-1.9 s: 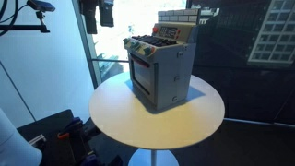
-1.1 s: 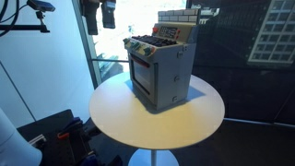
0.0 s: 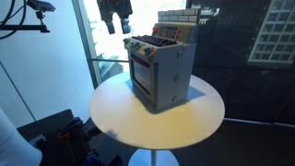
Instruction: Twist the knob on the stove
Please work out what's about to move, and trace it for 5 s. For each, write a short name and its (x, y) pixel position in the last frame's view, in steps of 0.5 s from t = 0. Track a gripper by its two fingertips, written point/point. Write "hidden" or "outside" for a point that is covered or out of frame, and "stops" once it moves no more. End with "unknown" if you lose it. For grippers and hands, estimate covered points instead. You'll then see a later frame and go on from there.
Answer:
gripper: (126, 34)/(113, 34) (134, 36)/(123, 35) (140, 38)/(130, 35) (140, 38)/(130, 36) (138, 42)/(129, 39) (136, 43)/(127, 39) (137, 44)/(128, 40) (138, 44)/(129, 40) stops

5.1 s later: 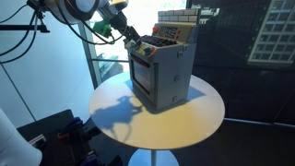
gripper: (140, 44)/(131, 40) (140, 46)/(132, 41) (140, 45)/(132, 40) (139, 45)/(133, 41) (138, 45)/(135, 42) stops

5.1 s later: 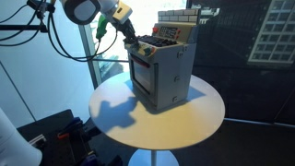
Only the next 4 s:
gripper: (136, 45)/(136, 43) (136, 45)/(136, 43) (136, 51)/(137, 42) (136, 51)/(136, 38) (135, 48)/(132, 37) (129, 47)/(124, 37) (126, 45)/(118, 38) (121, 39)/(112, 33) (117, 35)/(107, 30)

